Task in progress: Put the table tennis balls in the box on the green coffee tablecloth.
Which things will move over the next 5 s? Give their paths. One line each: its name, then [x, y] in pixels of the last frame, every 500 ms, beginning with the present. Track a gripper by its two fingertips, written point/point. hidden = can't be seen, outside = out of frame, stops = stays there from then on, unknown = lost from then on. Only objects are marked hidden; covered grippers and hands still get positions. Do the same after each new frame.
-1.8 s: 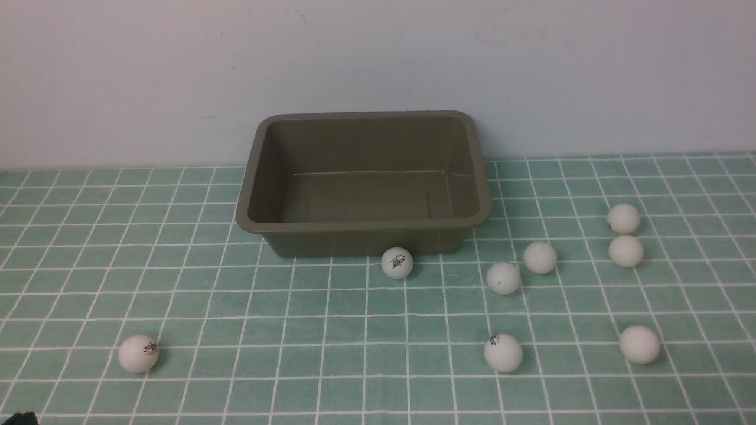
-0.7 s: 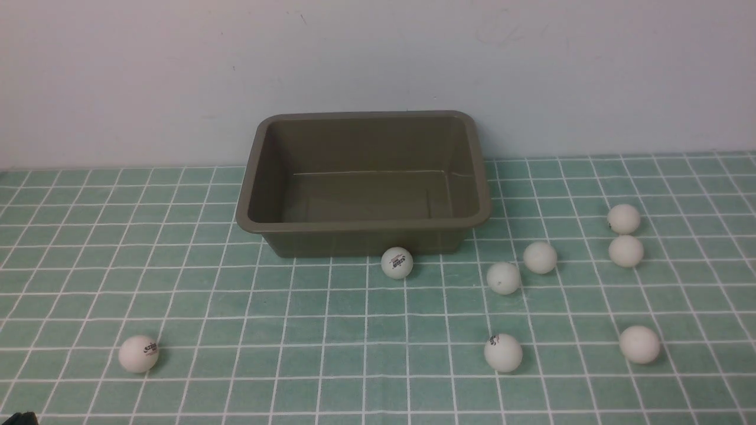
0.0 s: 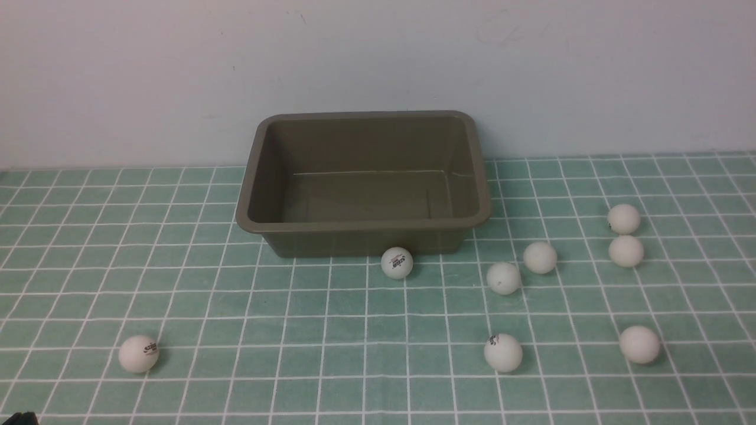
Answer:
robot's right gripper: outside outside outside outside outside [687, 215]/[700, 215] [651, 174]/[692, 173] [641, 158]/[684, 158] [625, 201]/[665, 201] [612, 201]/[651, 201] [604, 215]/[637, 216]

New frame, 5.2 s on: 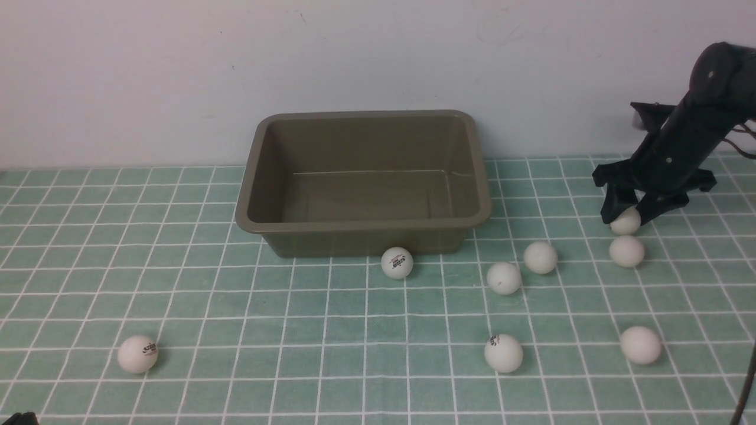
white table tennis ball: [625, 220] [600, 150] [449, 184] hidden hidden hidden hidden hidden hidden hidden hidden
white table tennis ball: [626, 250] [626, 250] [626, 250] [626, 250] [626, 250] [626, 250] [626, 250] [626, 251] [597, 139] [439, 149] [406, 229]
robot's right gripper: [607, 218]/[634, 219] [581, 151]/[607, 154] [431, 181]/[455, 172] [418, 202]/[447, 189] [513, 76]/[553, 61] [632, 174]/[676, 164] [609, 246]/[647, 236] [606, 263]/[636, 256] [554, 123]/[582, 122] [404, 175]/[429, 166] [403, 174]/[438, 160]

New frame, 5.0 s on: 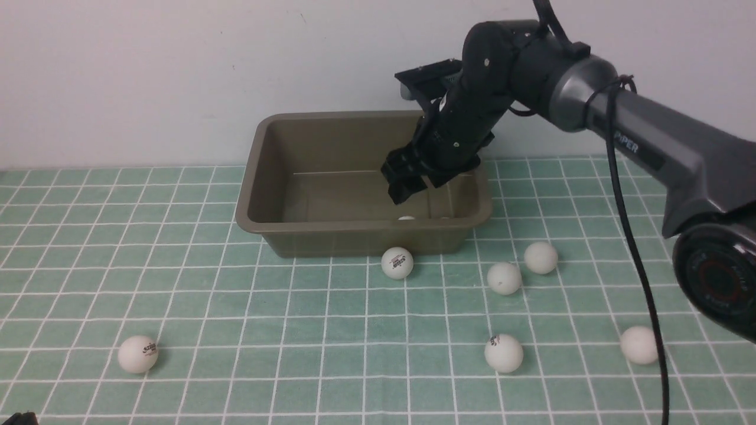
white table tennis ball: [406, 229] [374, 227] [353, 229] [330, 231] [312, 233] [324, 230] [338, 230] [343, 229] [337, 229] stops
white table tennis ball: [540, 257] [540, 257] [540, 257] [540, 257] [546, 260] [470, 142] [411, 196] [386, 208] [372, 191] [379, 177] [399, 174]
robot's right gripper: [403, 174]/[438, 160] [541, 70]/[589, 57] [556, 220]/[600, 211] [519, 246]/[558, 238] [540, 263]/[566, 255] [457, 145]/[484, 140] [396, 196]/[422, 186] [435, 128]/[475, 111] [681, 146]/[748, 124] [640, 306]/[694, 287] [615, 347]/[661, 327]

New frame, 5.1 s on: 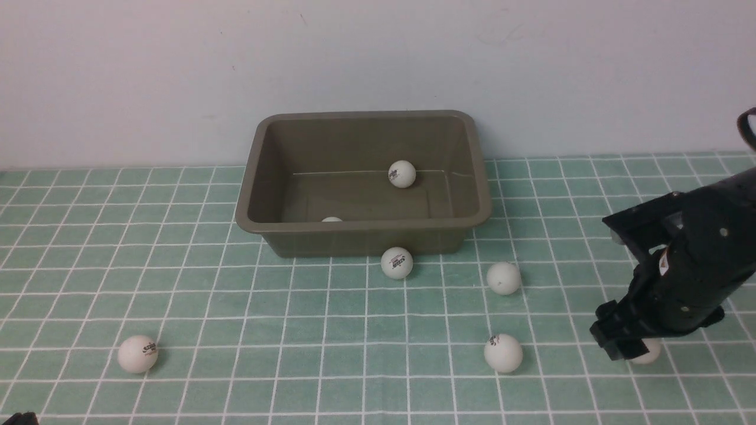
white table tennis ball: [643, 345] [645, 332] [605, 255] [477, 169] [431, 192] [371, 192] [317, 175] [297, 171] stops
robot's right gripper: [614, 348]/[660, 329] [631, 348]/[661, 338] [600, 250]/[631, 243] [467, 171]/[492, 163] [419, 182]/[442, 175] [429, 142]/[462, 133] [539, 110]/[582, 98] [522, 318]/[558, 305] [489, 342]/[521, 321] [486, 358]/[517, 337] [491, 372]/[518, 352]

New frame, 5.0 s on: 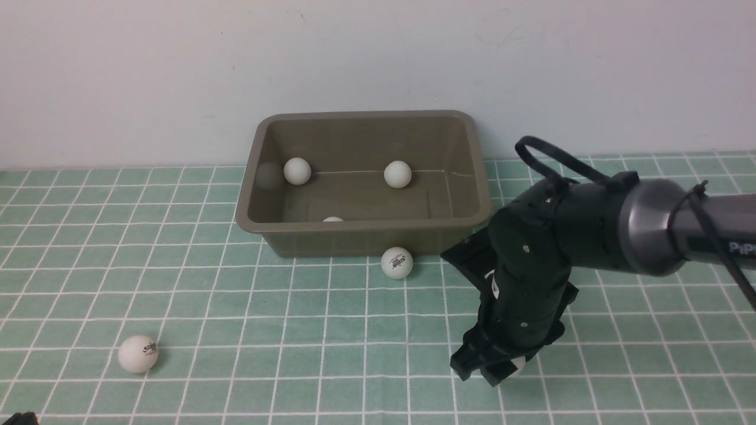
white table tennis ball: [506, 359] hidden hidden [380, 204] [369, 191] [364, 185] [364, 187] [367, 190] [370, 194] stops
white table tennis ball: hidden [503, 277] [503, 277] [503, 277] [503, 277] [503, 277] hidden hidden hidden [503, 215] [468, 182]
robot's right gripper: [492, 371]/[518, 352] [398, 167]/[425, 148] [376, 204]/[407, 180] [421, 130]/[459, 100] [578, 76]/[632, 44] [542, 244]/[575, 211] [502, 282]/[526, 250] [493, 286]/[517, 256] [499, 297]/[515, 278] [492, 189]/[509, 169] [426, 159]/[445, 146]

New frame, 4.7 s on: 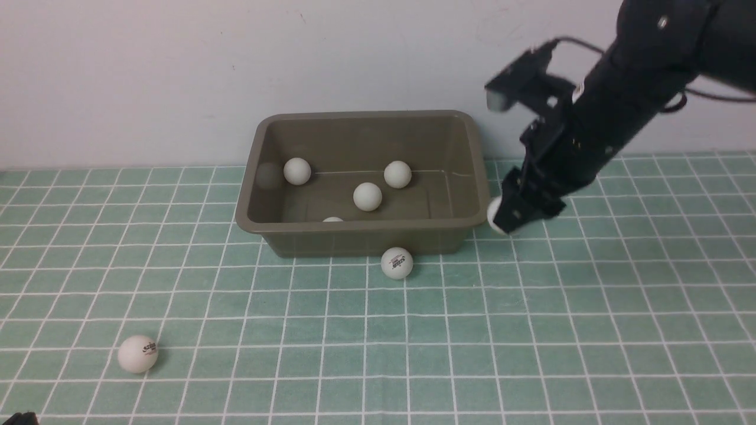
white table tennis ball: [503, 215] [444, 160] [427, 196] [407, 196] [399, 192] stops
robot's right gripper: [447, 105]/[468, 88] [423, 176]/[443, 163] [421, 123]/[449, 105] [563, 22]/[564, 22] [634, 280]/[634, 280] [551, 331]/[551, 331] [471, 307]/[471, 307] [435, 301]/[435, 301] [413, 295]/[414, 294] [392, 304]/[425, 285] [378, 295]/[421, 275]

